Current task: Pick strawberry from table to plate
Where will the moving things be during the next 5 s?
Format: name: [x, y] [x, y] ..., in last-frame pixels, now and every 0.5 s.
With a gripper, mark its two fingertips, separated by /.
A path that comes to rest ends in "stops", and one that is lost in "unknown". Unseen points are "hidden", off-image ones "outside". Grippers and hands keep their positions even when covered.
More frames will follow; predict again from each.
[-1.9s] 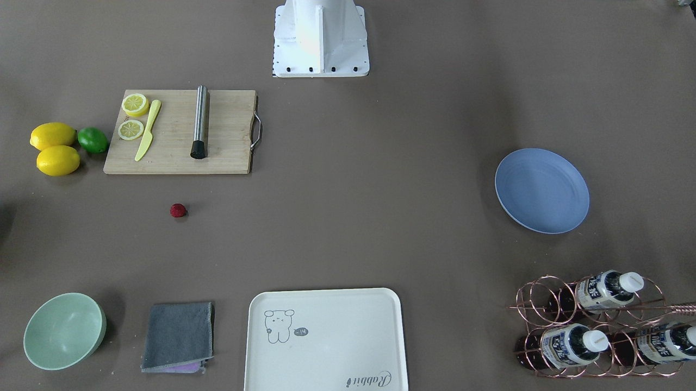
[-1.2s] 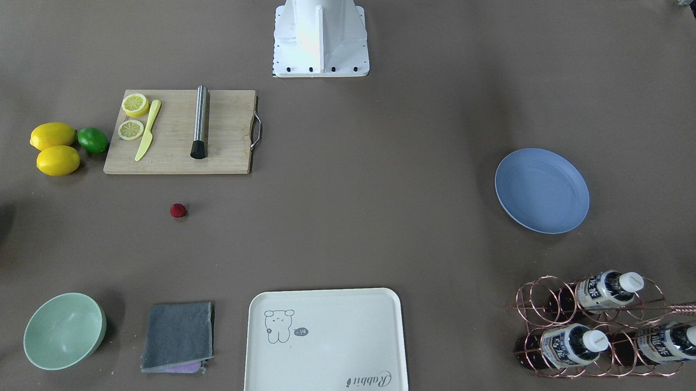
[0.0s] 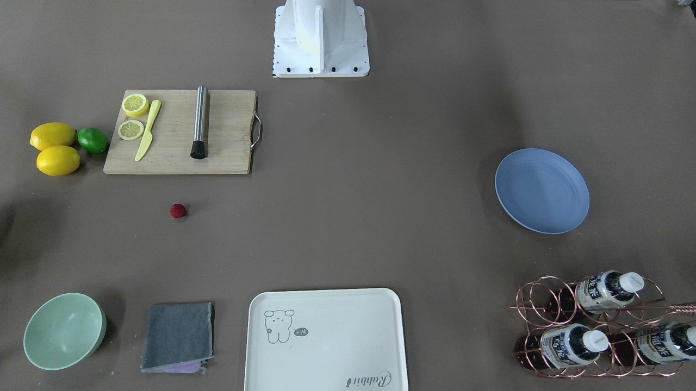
blue plate: [542, 190] [542, 190] [542, 190] [542, 190] [542, 190] [542, 190] [538, 189] [534, 187] [469, 192] [399, 203] [362, 206]
robot's left gripper: outside outside/[667, 174] [643, 194]/[611, 187] [617, 199]/[587, 192] [610, 199]/[583, 192] [596, 198]/[573, 191] [589, 197]/[574, 192] [576, 194]/[575, 194] [524, 192]/[524, 192] [439, 206]/[438, 206] [395, 200]/[394, 200]
robot's right gripper: outside [33, 191]/outside [64, 194]/[17, 204] stops

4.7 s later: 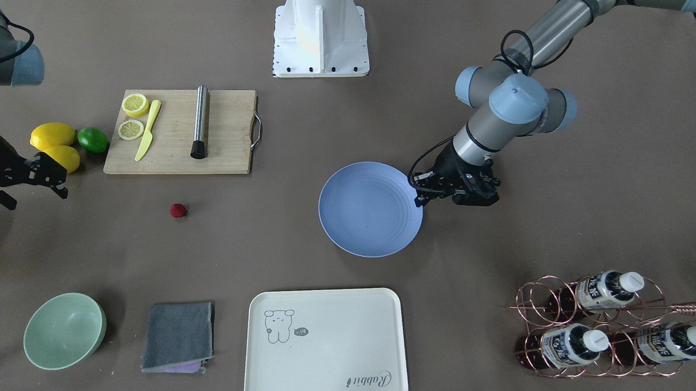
blue plate: [371, 209] [356, 205] [341, 201] [326, 198] stops
red strawberry: [178, 210] [178, 210] [178, 210] [178, 210] [178, 210] [178, 210] [178, 210] [178, 210] [178, 210] [178, 210] [208, 204]
robot's left gripper: [419, 205]/[418, 205] [383, 195]/[382, 195] [382, 192]/[372, 192] [452, 192]/[418, 191] [597, 184]/[558, 180] outside outside stops
robot's right gripper: [64, 196]/[17, 206] [64, 197]/[16, 207] [66, 197]/[19, 207] [104, 199]/[59, 207] [154, 197]/[113, 203] [197, 197]/[156, 201] [209, 205]/[169, 207] [205, 209]/[167, 212] [196, 213]/[165, 214] [192, 214]/[166, 215] [192, 212]/[179, 212]

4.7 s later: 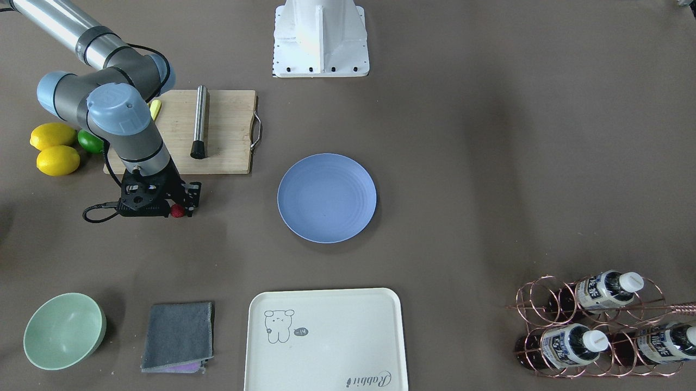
red strawberry: [178, 210] [226, 200] [274, 191] [311, 185] [320, 187] [321, 194] hidden hidden hidden hidden [324, 197]
robot's right gripper: [189, 215]/[172, 215] [201, 208]/[188, 208] [263, 197]/[249, 197] [324, 188]/[311, 187] [329, 200]/[317, 198] [329, 202]/[316, 200] [331, 201]/[313, 199] [342, 198]/[304, 196] [281, 224]/[239, 224] [110, 241]/[60, 247] outside

